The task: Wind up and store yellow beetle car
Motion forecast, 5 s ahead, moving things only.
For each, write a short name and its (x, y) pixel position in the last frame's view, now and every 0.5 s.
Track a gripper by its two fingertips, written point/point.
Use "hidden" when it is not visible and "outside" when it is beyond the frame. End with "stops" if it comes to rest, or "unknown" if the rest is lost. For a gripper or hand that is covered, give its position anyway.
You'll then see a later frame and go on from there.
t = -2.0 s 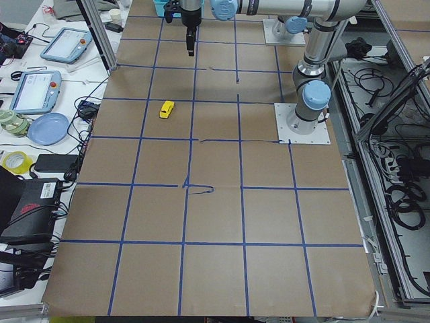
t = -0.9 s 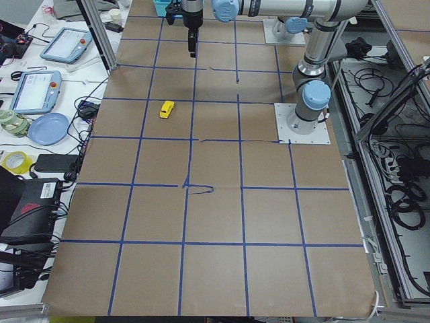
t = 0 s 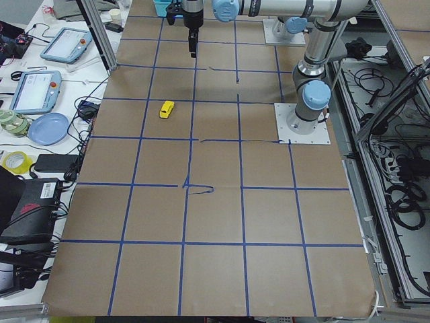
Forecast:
robot's left gripper: (194, 58)/(196, 44) (195, 58)/(196, 44) (195, 59)/(196, 46) (194, 61)/(195, 47) (193, 62)/(194, 48) (191, 62)/(193, 49) (189, 63)/(190, 49) (182, 70)/(176, 57) (178, 81)/(163, 72) (177, 96)/(161, 91) (180, 104)/(165, 100)

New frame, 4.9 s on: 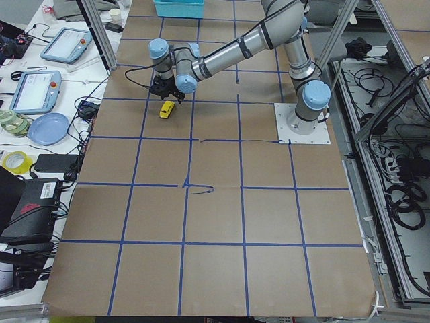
yellow toy beetle car: (167, 109) (167, 109) (167, 109) (167, 103) (167, 96) (168, 91) (169, 96) (171, 100) (170, 107) (168, 115) (166, 122)
robot's left gripper: (180, 103)/(164, 99) (177, 107)/(162, 103) (176, 109)/(161, 106) (172, 110)/(164, 109) (169, 99)/(161, 97) (173, 88)/(165, 89) (178, 96)/(170, 96) (177, 100)/(169, 99) (176, 106)/(168, 106) (173, 114)/(165, 113) (172, 122)/(164, 121)

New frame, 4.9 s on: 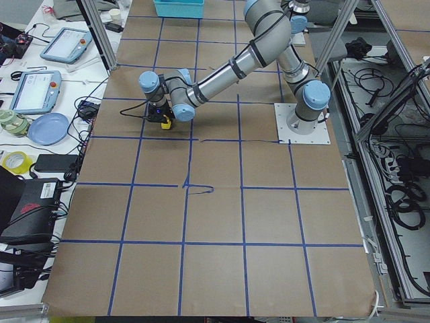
yellow toy beetle car: (166, 120) (166, 127) (165, 134) (165, 141) (166, 143) hidden hidden hidden hidden (186, 39) (186, 39)
robot's left gripper: (172, 120)/(164, 119) (172, 127)/(164, 127) (171, 134)/(163, 133) (172, 140)/(163, 140) (170, 143)/(160, 143) (169, 140)/(152, 138) (168, 134)/(151, 130) (167, 121)/(153, 111) (169, 93)/(165, 80) (177, 81)/(177, 68) (187, 68)/(189, 54)

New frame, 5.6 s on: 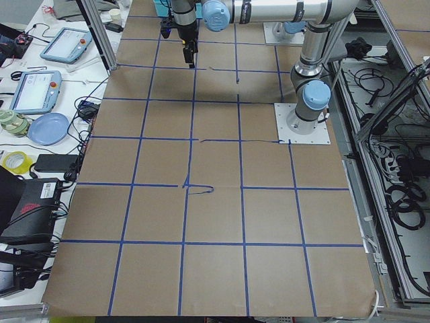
robot's right gripper: (190, 23)/(176, 20) (190, 32)/(176, 30) (193, 35)/(180, 35) (191, 37)/(183, 36) (187, 21)/(180, 20) outside outside (191, 1)/(186, 1) outside outside outside

